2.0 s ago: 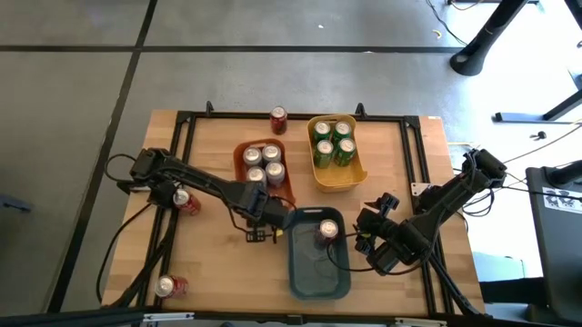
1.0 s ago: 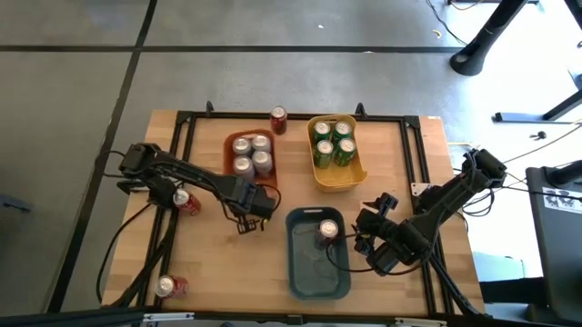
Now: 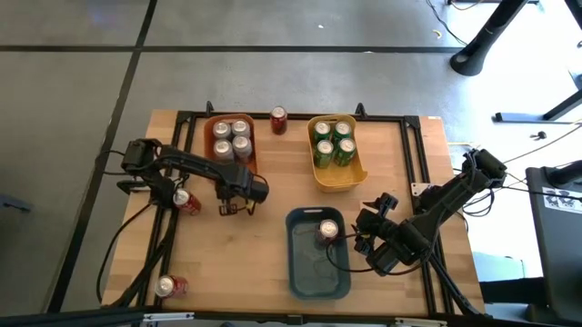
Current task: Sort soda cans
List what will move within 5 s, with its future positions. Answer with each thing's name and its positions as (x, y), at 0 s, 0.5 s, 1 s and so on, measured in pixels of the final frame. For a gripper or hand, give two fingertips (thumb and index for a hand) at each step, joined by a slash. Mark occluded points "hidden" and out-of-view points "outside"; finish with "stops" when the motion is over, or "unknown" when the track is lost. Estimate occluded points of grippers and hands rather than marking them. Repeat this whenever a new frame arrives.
human hand: outside outside outside outside outside outside (306, 312)/(317, 299) (298, 305)/(309, 293) (293, 301)/(304, 289) stops
robot's left gripper: (222, 185)/(222, 186) (217, 177)/(218, 188) (235, 180)/(236, 193) (225, 152)/(229, 165) (220, 148)/(226, 159) (227, 151)/(233, 163) stops
robot's right gripper: (353, 224)/(364, 204) (353, 224)/(363, 204) (346, 210)/(357, 190) (326, 183)/(334, 161) (301, 147)/(313, 128) (289, 128)/(301, 111) (278, 103)/(290, 89) (272, 109)/(284, 97) (272, 119)/(283, 106) stops

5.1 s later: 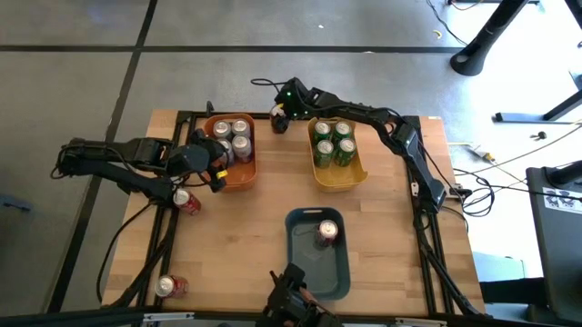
red soda can: (278, 120) (276, 108) (292, 129) (298, 175) (303, 219) (303, 228) stops
robot's left gripper: (229, 150)/(234, 162) (229, 150)/(234, 162) (230, 150)/(236, 162) (232, 153)/(238, 165) (233, 155)/(239, 167) (234, 155)/(240, 167) (234, 155)/(240, 167) (234, 155)/(239, 167) (233, 155)/(240, 167) (230, 156)/(239, 178) (206, 180)/(212, 201)
robot's right gripper: (273, 118)/(281, 107) (272, 108)/(280, 96) (290, 126)/(296, 110) (297, 176)/(299, 158) (304, 229)/(302, 209) (302, 234)/(302, 216) (302, 232)/(304, 214) (302, 235)/(303, 215) (303, 237)/(305, 213) (309, 233)/(311, 208) (308, 229)/(311, 205)

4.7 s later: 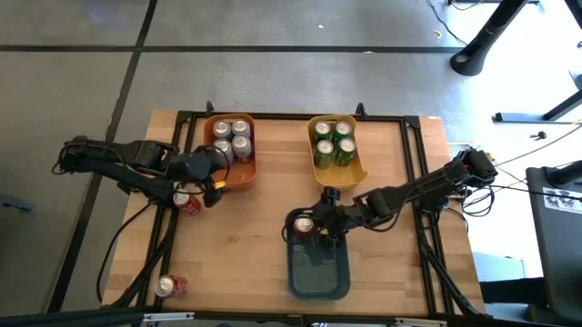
red soda can: (187, 203) (187, 203) (187, 203) (187, 203) (189, 203) (198, 204) (206, 205) hidden hidden hidden hidden
robot's left gripper: (227, 167)/(234, 188) (191, 178)/(197, 199) (185, 184)/(189, 205) (181, 185)/(183, 206) (188, 187)/(188, 204) (196, 187)/(197, 202) (206, 196)/(207, 210) (222, 203)/(221, 219) (236, 211)/(234, 228) (259, 225)/(256, 243) (282, 229)/(278, 247)
robot's right gripper: (311, 233)/(312, 209) (307, 226)/(310, 202) (304, 226)/(308, 202) (304, 226)/(308, 202) (304, 227)/(308, 202) (305, 227)/(309, 203) (305, 227)/(309, 203) (307, 228)/(311, 204) (322, 236)/(326, 211) (343, 259)/(347, 233) (352, 269)/(357, 244)

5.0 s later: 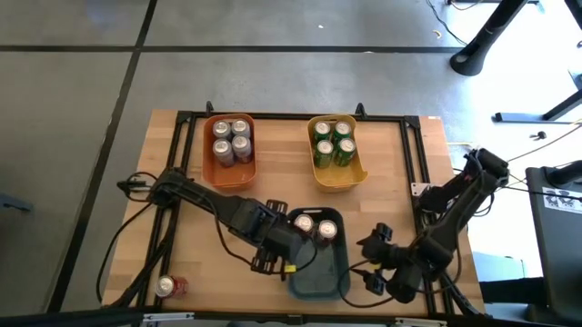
dark teal plastic bin: (318, 253) (317, 253) (304, 252) (283, 250) stops
red soda can: (303, 227) (303, 227) (298, 223) (291, 223) stops
red soda can: (326, 233) (326, 233) (318, 234) (306, 239) (305, 240) hidden hidden (305, 240) stops
robot's left gripper: (282, 229)/(278, 247) (294, 230)/(289, 247) (288, 227)/(283, 243) (279, 226)/(274, 242) (278, 226)/(274, 242) (283, 226)/(278, 246) (284, 225)/(279, 248) (258, 233)/(257, 260) (238, 259)/(234, 288) (242, 254)/(239, 288) (208, 252)/(210, 285)
robot's right gripper: (352, 269)/(357, 244) (348, 270)/(354, 245) (343, 268)/(351, 244) (340, 263)/(348, 240) (338, 263)/(346, 240) (338, 263)/(346, 240) (338, 263)/(346, 240) (338, 263)/(346, 240) (337, 261)/(346, 238) stops

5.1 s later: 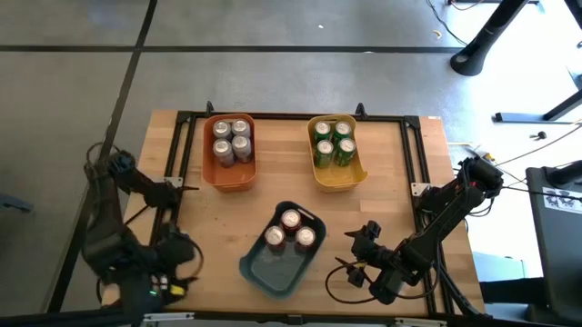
red soda can: (171, 286) (171, 286) (171, 286) (171, 286) (172, 285) (175, 284) (203, 272) hidden hidden hidden hidden
robot's left gripper: (195, 248)/(200, 279) (183, 252)/(189, 281) (172, 268)/(173, 297) (167, 277)/(168, 306) (165, 272)/(168, 299) (171, 272)/(173, 293) (194, 260)/(196, 281) (242, 238)/(241, 261) (259, 250)/(256, 272) (263, 247)/(260, 268) (265, 245)/(261, 268)
robot's right gripper: (336, 258)/(345, 234) (333, 252)/(343, 230) (329, 245)/(340, 224) stops

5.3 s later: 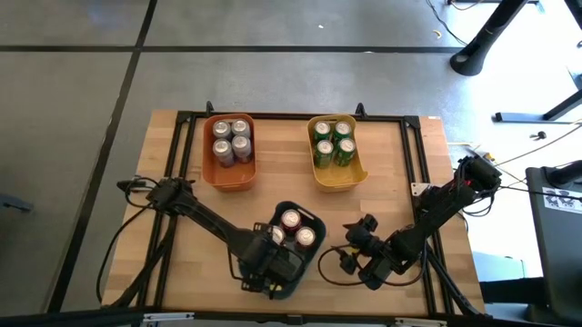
dark teal plastic bin: (283, 250) (283, 250) (283, 250) (284, 248) (288, 242) (293, 235) (294, 219) (292, 197) (291, 175) (292, 156) (292, 149)
red soda can: (291, 223) (291, 223) (291, 223) (291, 221) (291, 215) (291, 209) (290, 194) (289, 174) (287, 153) (286, 136) (285, 129)
red soda can: (276, 240) (276, 240) (276, 240) (276, 239) (279, 234) (282, 228) (282, 213) (281, 191) (280, 170) (280, 151) (280, 144)
red soda can: hidden hidden hidden (263, 257) (269, 253) (276, 250) (278, 234) (277, 212) (276, 189) (277, 170) (277, 163)
red soda can: (305, 240) (305, 240) (305, 240) (305, 238) (307, 230) (308, 221) (308, 205) (306, 183) (304, 161) (301, 142) (300, 136)
yellow plastic bin: (336, 153) (336, 153) (336, 153) (336, 153) (336, 153) (336, 153) (338, 153) (342, 153) (345, 152) stops
green soda can: (324, 153) (324, 153) (324, 153) (324, 153) (324, 153) (324, 153) (326, 153) (330, 153) (334, 152) stops
green soda can: (345, 152) (345, 152) (345, 152) (345, 152) (345, 152) (345, 152) (347, 151) (350, 150) (354, 149) stops
green soda can: (321, 135) (321, 135) (321, 135) (321, 135) (321, 135) (321, 135) hidden hidden hidden (333, 131) (333, 131)
human hand: outside outside outside outside outside outside outside outside (323, 319)/(326, 305) (322, 306)/(326, 292) (322, 294)/(327, 283)
robot's left gripper: (263, 245)/(259, 269) (251, 245)/(244, 269) (227, 209)/(229, 232) (229, 202)/(232, 223) (236, 201)/(239, 222) (236, 200)/(239, 221) (236, 199)/(240, 220) (238, 195)/(242, 215) (238, 191)/(243, 211) (240, 186)/(245, 207) (241, 185)/(246, 205)
robot's right gripper: (332, 246)/(343, 226) (328, 259)/(338, 240) (316, 232)/(327, 212) (307, 214)/(314, 200) (306, 213)/(309, 203) (301, 197)/(302, 195) (294, 182)/(294, 182) (289, 158)/(289, 158) (294, 136)/(294, 135) (295, 117)/(295, 117) (295, 110)/(296, 109)

